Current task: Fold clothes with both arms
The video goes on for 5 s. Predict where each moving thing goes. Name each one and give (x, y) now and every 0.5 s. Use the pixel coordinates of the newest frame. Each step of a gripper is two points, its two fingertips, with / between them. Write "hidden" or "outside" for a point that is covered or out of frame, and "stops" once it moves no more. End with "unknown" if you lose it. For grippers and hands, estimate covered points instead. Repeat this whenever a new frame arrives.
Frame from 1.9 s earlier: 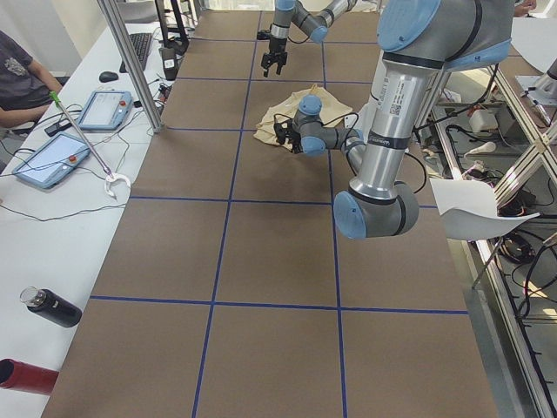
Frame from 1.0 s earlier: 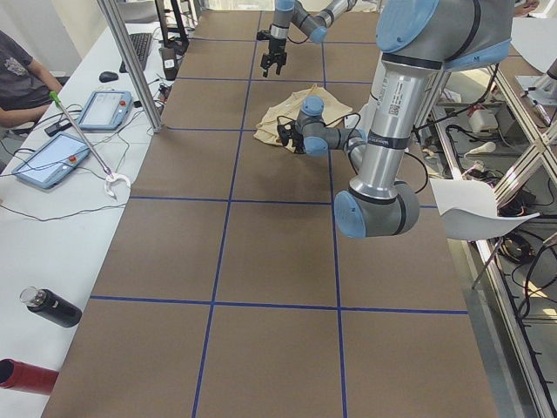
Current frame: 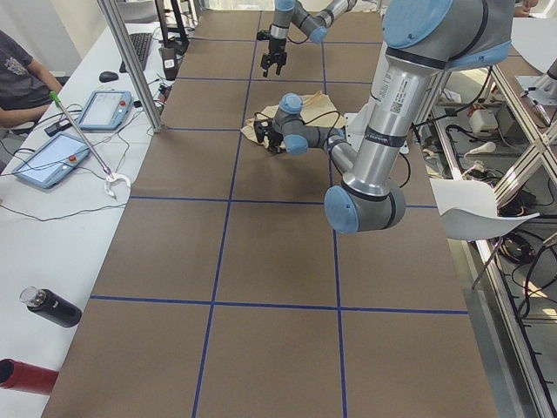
pale yellow shirt: (292, 122) (273, 135) stops
robot's left gripper: (264, 150)/(264, 150) (223, 149)/(223, 148) (216, 140)/(214, 133) (215, 137)/(214, 130) (216, 137)/(215, 130) (216, 136)/(215, 129) (216, 136)/(215, 129) (217, 136)/(215, 129) (227, 131)/(226, 124) (276, 144)/(273, 137) (308, 155)/(303, 149)
robot's right gripper: (265, 78)/(276, 75) (268, 82)/(280, 79) (279, 95)/(291, 92) (299, 113)/(312, 111) (308, 119)/(321, 118) (308, 122)/(321, 120) (310, 123)/(319, 121) (314, 122)/(315, 122) (312, 119)/(313, 119) stops

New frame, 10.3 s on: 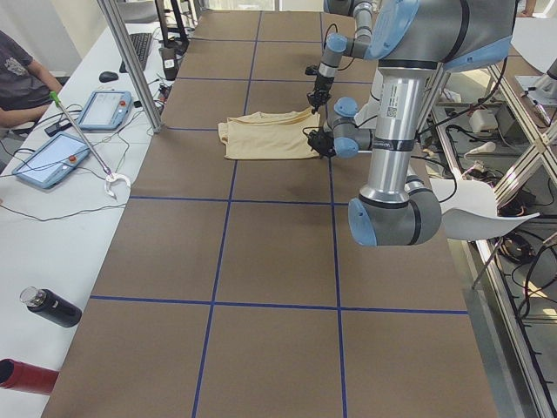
pale yellow shirt: (271, 136) (271, 136) (271, 136) (271, 135) (274, 133) (273, 133) (263, 135) (256, 136) (249, 135) (242, 135) (242, 135)
robot's left gripper: (320, 157)/(312, 150) (319, 156)/(313, 151) (318, 154)/(314, 150) (318, 147)/(318, 146) (328, 132)/(327, 131) (308, 126)/(308, 126) (266, 136)/(265, 136) (243, 144)/(243, 143) (234, 147)/(233, 146) (226, 142)/(226, 142) (223, 144)/(223, 144)
robot's right gripper: (312, 114)/(313, 114) (312, 114)/(313, 113) (312, 113)/(312, 113) (312, 112)/(313, 112) (321, 103)/(321, 103) (297, 96)/(298, 96) (264, 102)/(265, 102) (243, 108)/(244, 108) (237, 109)/(237, 109) (231, 106)/(232, 106) (228, 108)/(229, 108)

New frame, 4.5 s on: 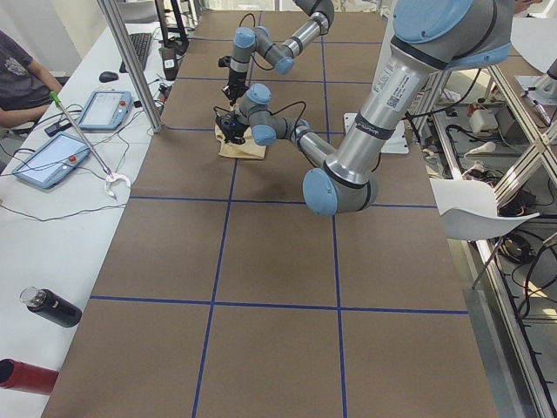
robot's left gripper: (226, 142)/(226, 141) (223, 145)/(223, 144) (216, 148)/(214, 145) (212, 145)/(210, 141) (219, 152)/(219, 146) (206, 185)/(209, 179) (183, 237)/(199, 219) (196, 271)/(213, 245) (202, 273)/(219, 246) (209, 274)/(223, 246) (212, 272)/(224, 244)
robot's right gripper: (231, 106)/(232, 106) (228, 108)/(229, 108) (212, 107)/(224, 104) (209, 96)/(224, 93) (222, 66)/(234, 61) (240, 43)/(245, 35) (256, 22)/(258, 15) (267, 13)/(268, 6) (273, 14)/(272, 7) stops

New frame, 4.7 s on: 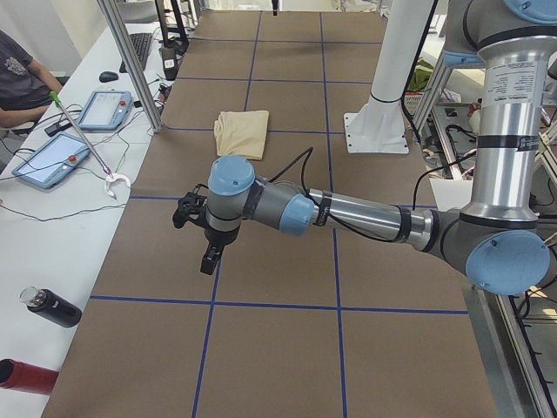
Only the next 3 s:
robot's left gripper: (209, 271)/(223, 244) (216, 277)/(228, 248) (224, 283)/(235, 253) stops

